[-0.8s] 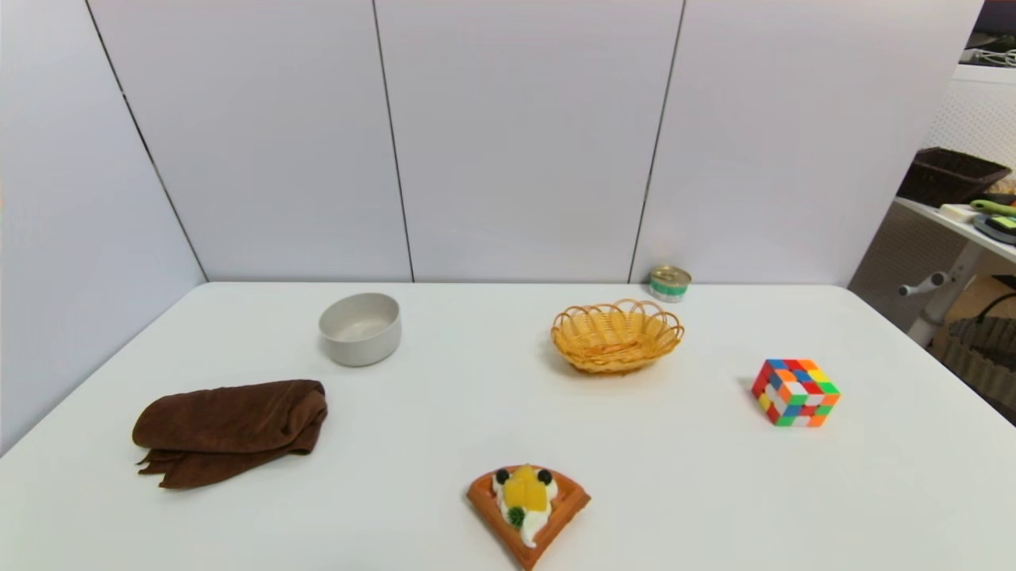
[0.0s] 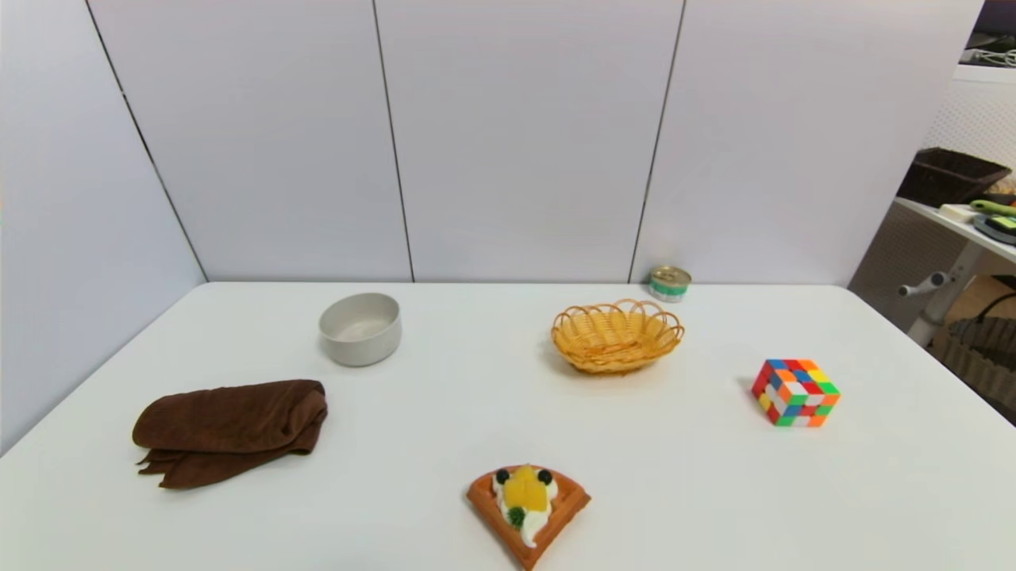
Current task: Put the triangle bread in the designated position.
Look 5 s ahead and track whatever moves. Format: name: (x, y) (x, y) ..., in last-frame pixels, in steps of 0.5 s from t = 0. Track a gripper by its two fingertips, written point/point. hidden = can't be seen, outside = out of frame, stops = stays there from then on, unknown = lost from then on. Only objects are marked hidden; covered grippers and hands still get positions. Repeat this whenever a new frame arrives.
triangle bread with toppings: (527, 512) (527, 512) (527, 512) (527, 512) (527, 512) (527, 512) (527, 512) (532, 517) (540, 499) (548, 445) (434, 296)
robot's left gripper: outside outside/(93, 530) (205, 369)/(259, 471) (390, 382)/(414, 494) (455, 424)/(490, 535) (488, 445)/(559, 547) (497, 466)/(564, 569) (519, 471)/outside (532, 500)/(568, 555) (540, 445)/(576, 487) (431, 269)/(462, 289)

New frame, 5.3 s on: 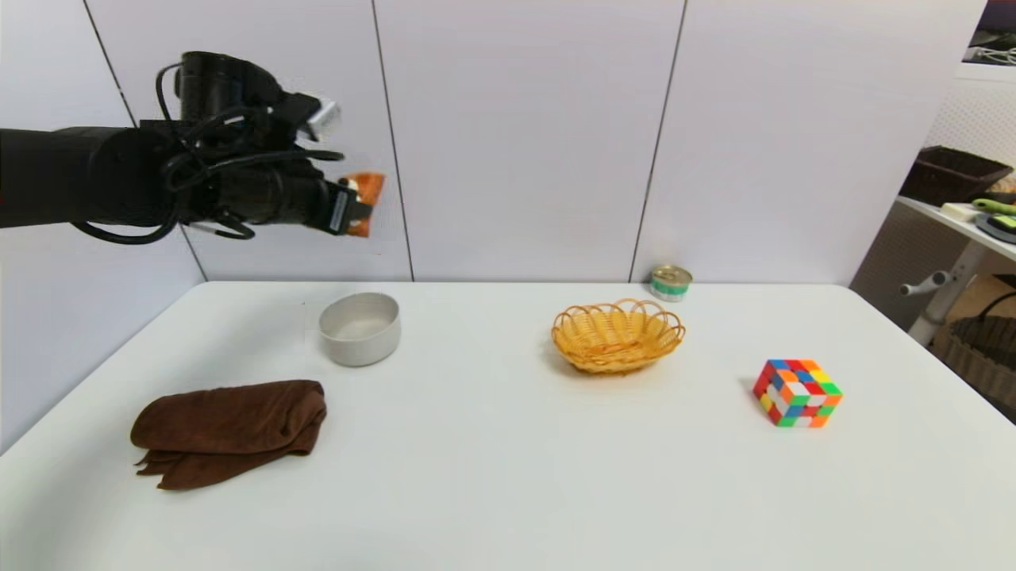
triangle bread with toppings: (357, 203) (351, 196) (356, 209) (367, 233) (374, 255) (372, 271) (371, 286) stops
robot's left gripper: (342, 196)/(375, 209) (326, 176)/(356, 186) (349, 214)/(375, 223) (356, 234)/(382, 243) (361, 244)/(399, 258) (355, 226)/(401, 243) (292, 153)/(359, 180) (81, 300)/(190, 349) outside outside outside

